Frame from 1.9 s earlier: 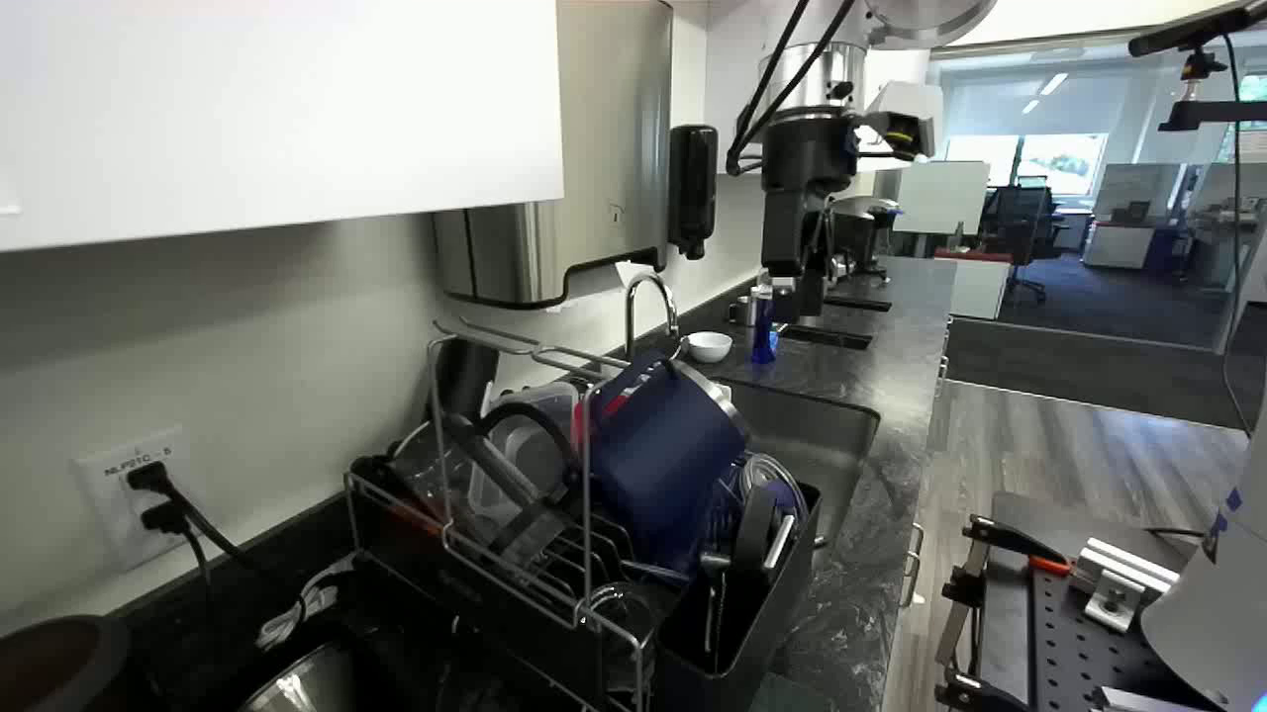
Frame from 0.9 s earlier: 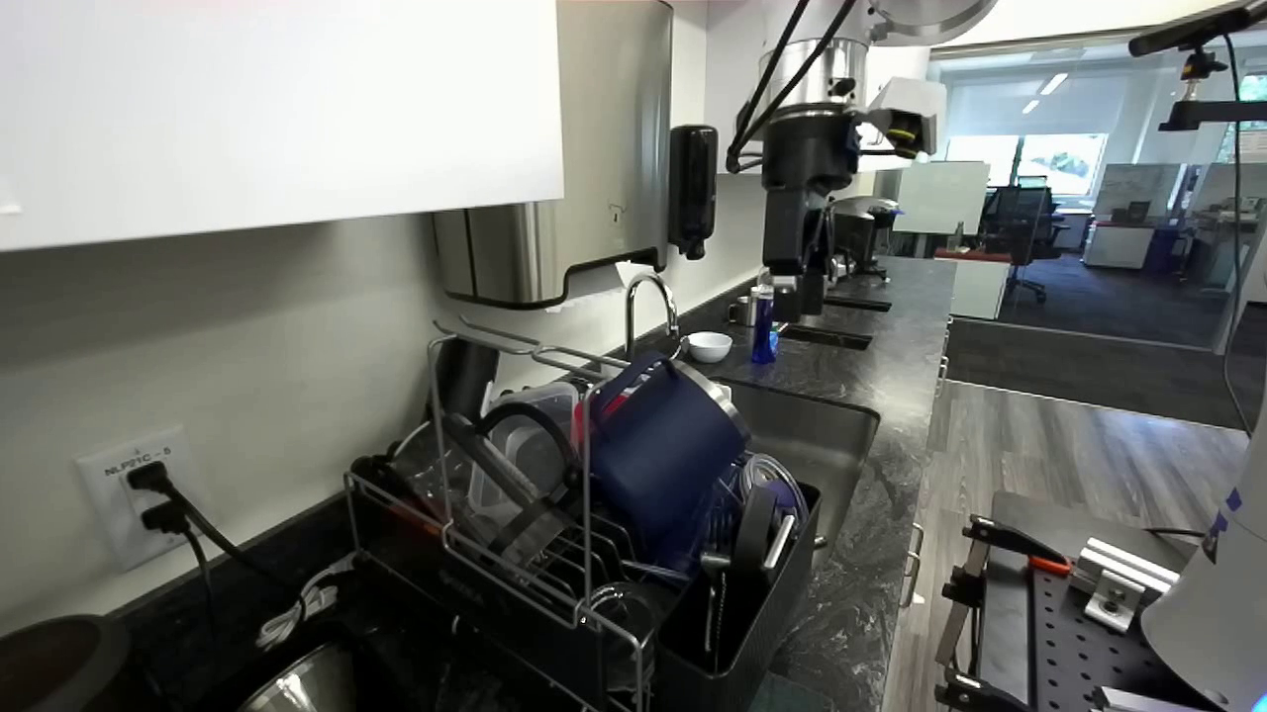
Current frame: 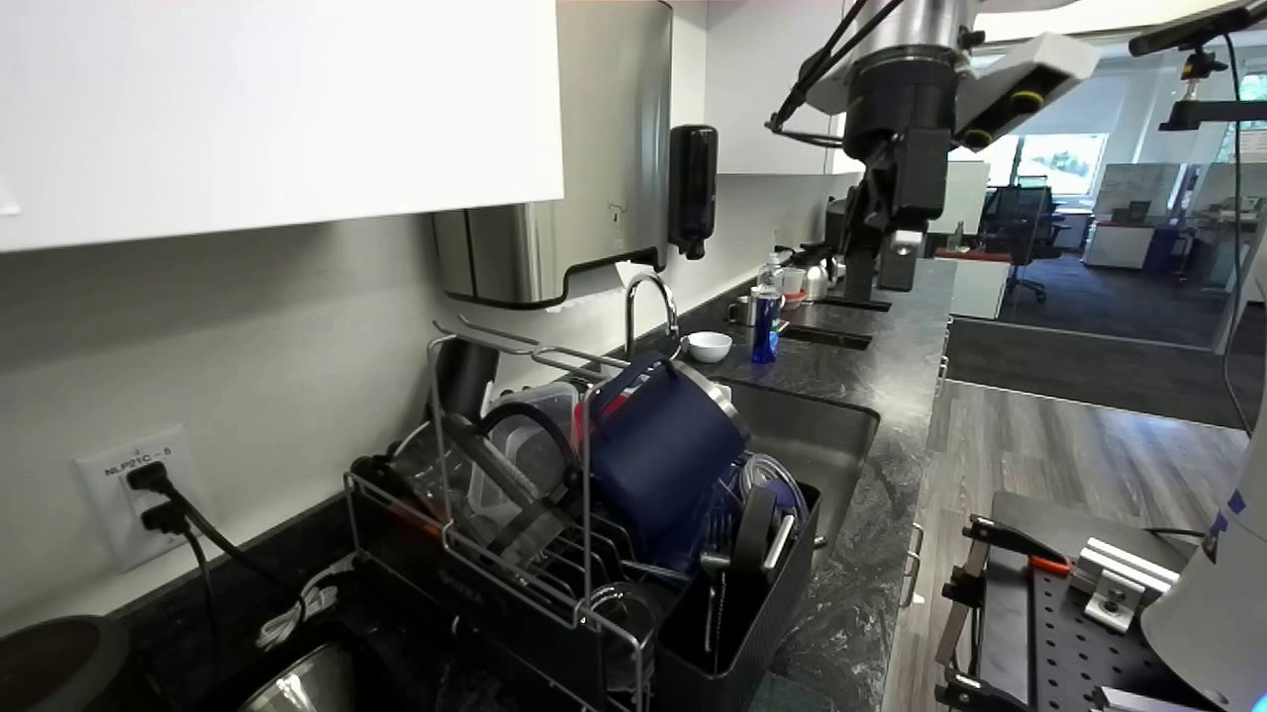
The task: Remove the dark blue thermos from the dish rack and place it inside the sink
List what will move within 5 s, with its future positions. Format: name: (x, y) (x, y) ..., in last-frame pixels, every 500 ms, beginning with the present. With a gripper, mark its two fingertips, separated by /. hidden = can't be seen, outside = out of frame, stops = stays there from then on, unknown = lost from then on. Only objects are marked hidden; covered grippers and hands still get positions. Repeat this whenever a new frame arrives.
gripper: (851, 298)/(887, 290) (833, 347)/(877, 344) (815, 346)/(861, 342) (815, 346)/(861, 342) (804, 337)/(862, 316) (776, 296)/(854, 253) (755, 319)/(830, 287) (753, 360)/(833, 336) (753, 401)/(837, 389) (742, 408)/(832, 403) (725, 397)/(819, 401)

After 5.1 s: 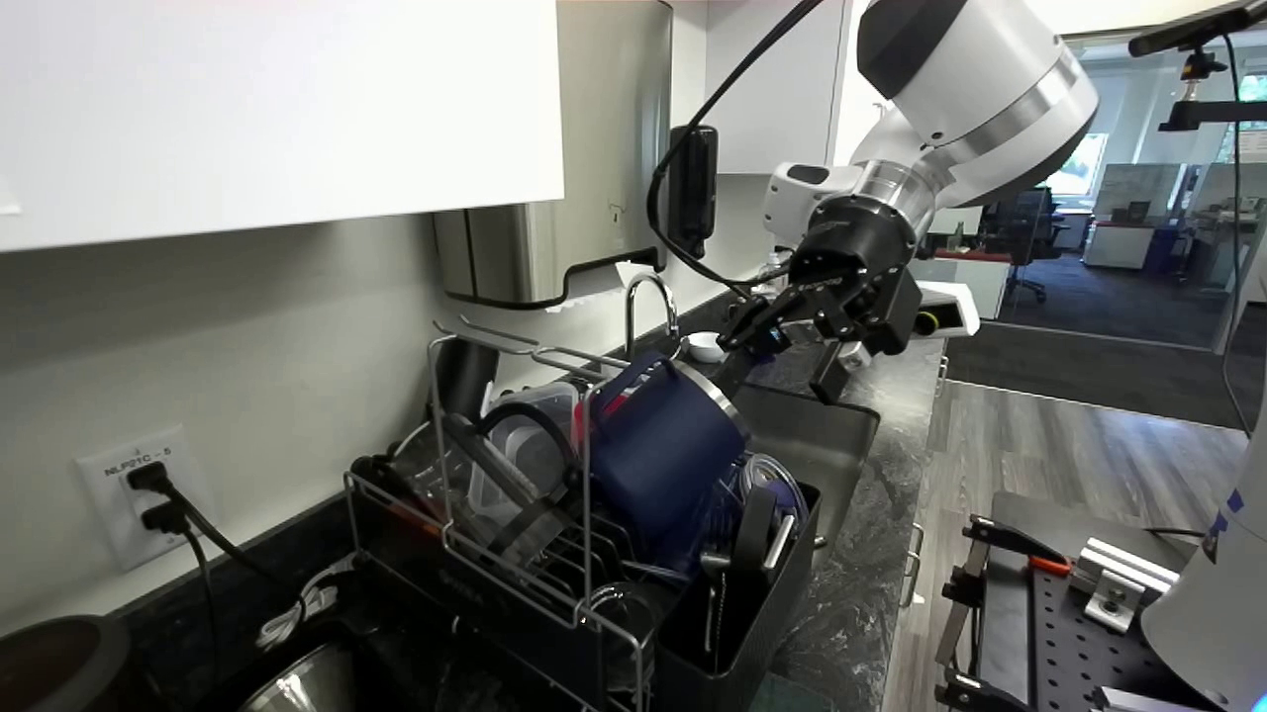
dark blue thermos mug: (661, 455) (661, 455) (661, 455) (661, 455) (661, 455) (661, 455) (655, 453) (655, 453) (657, 449) (674, 406) (715, 355)
gripper: (723, 396)/(817, 401) (709, 396)/(801, 412) (700, 418)/(791, 446) (693, 431)/(782, 466) (691, 435)/(776, 472) (700, 456)/(741, 476) (710, 459)/(717, 463) (709, 459)/(716, 463) (716, 459)/(724, 463) (735, 418)/(744, 420) (769, 352)/(778, 353)

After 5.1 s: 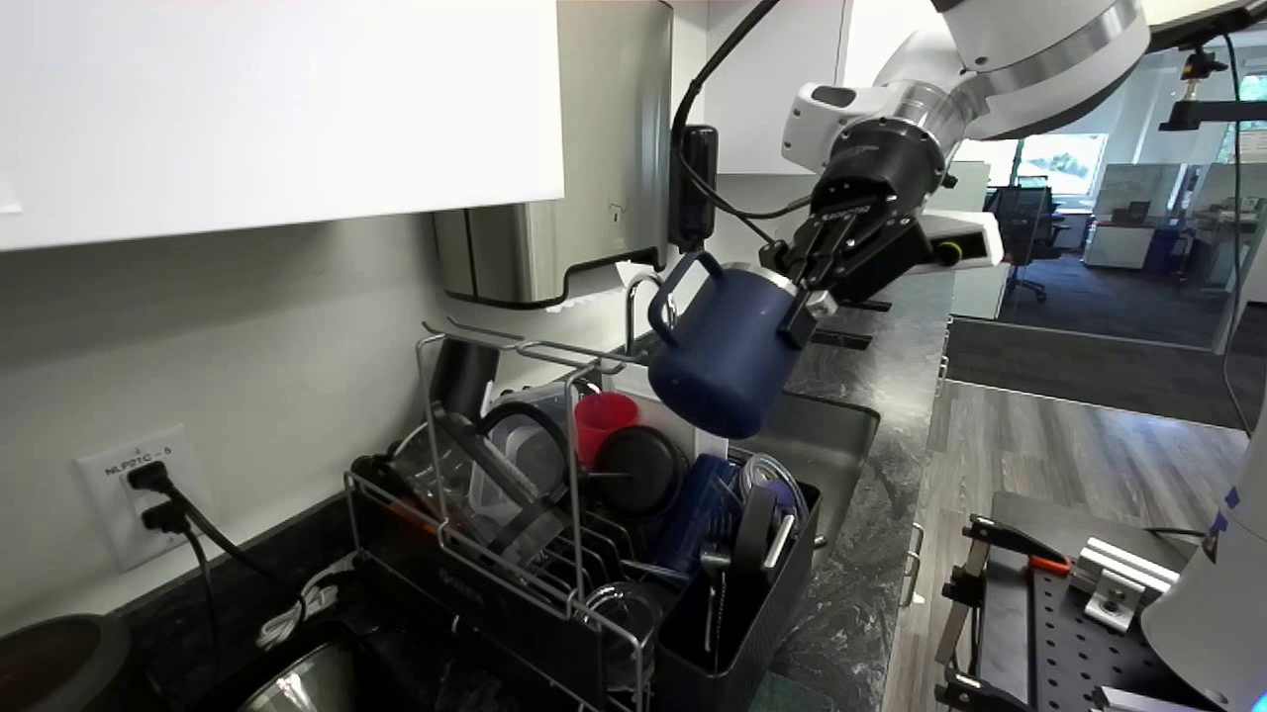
dark blue thermos mug: (723, 348) (792, 318) (826, 319) (826, 341) (824, 365) (822, 366) (814, 370) (814, 370) (814, 370) (803, 361) (786, 374)
gripper: (777, 345)/(785, 345) (840, 308)/(847, 308) (865, 315)/(871, 314) (850, 338)/(854, 338) (841, 366)/(843, 367) (837, 366)/(838, 367) (827, 369)/(828, 370) (827, 368)/(829, 370) (826, 369)/(827, 370) (809, 360)/(809, 362) (789, 378)/(788, 379)

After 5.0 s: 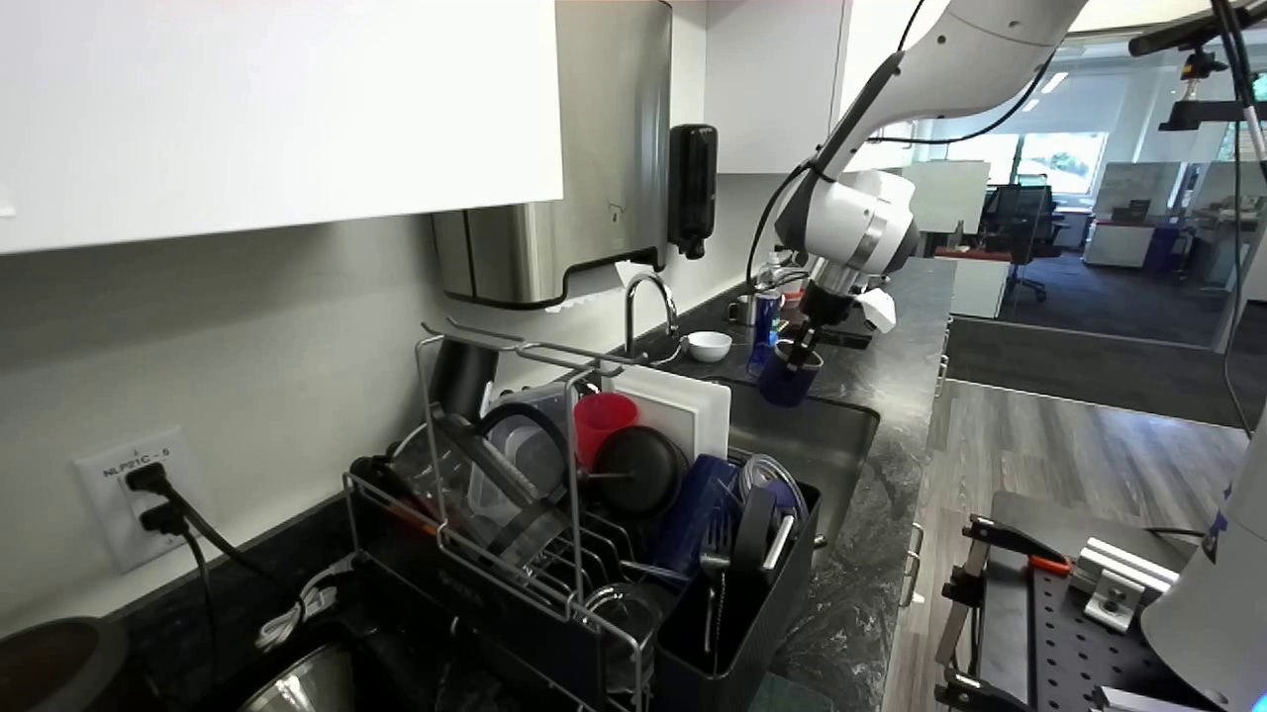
dark blue thermos mug: (786, 374) (792, 397) (798, 414) (796, 432) (784, 445) stops
gripper: (789, 378)/(788, 379) (791, 403)/(791, 404) (801, 420)/(800, 421) (795, 437)/(795, 439) (781, 451)/(781, 453) (776, 454)/(775, 456) (779, 453)/(778, 455) (777, 463)/(777, 465) (777, 458)/(774, 465) (768, 429)/(760, 448) (779, 373)/(769, 394)

